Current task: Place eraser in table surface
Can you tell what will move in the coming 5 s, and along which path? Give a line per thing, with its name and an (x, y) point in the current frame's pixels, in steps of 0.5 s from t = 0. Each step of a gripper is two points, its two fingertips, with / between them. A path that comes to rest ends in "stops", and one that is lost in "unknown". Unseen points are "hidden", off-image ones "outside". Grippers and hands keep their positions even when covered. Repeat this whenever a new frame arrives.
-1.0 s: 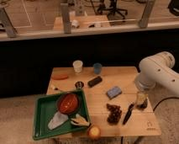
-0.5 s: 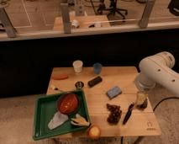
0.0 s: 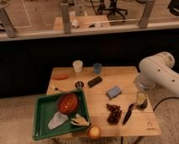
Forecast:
robot's right gripper: (138, 104)/(133, 83) (138, 104)/(133, 83) (138, 104)/(133, 83) (138, 104)/(133, 83) (132, 99)/(127, 80) (115, 90)/(110, 73) (112, 89)/(107, 72) (107, 85)/(101, 68) (105, 80)/(98, 64) (104, 81)/(97, 66) (103, 84)/(96, 71)

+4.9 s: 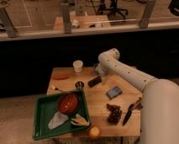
black rectangular eraser: (95, 82) (95, 82) (95, 82) (95, 82) (96, 81) (101, 75) (106, 69) (105, 71) (101, 78) (100, 81) (99, 82)
robot's right gripper: (102, 84)/(95, 70) (103, 85)/(95, 72) (103, 86)/(94, 74) (101, 87)/(93, 77) (99, 83)/(97, 80) (102, 76)/(102, 75) (109, 68)/(109, 67) (108, 67)/(108, 66) (104, 77)/(104, 76) (104, 84)/(98, 76) (103, 87)/(96, 77)

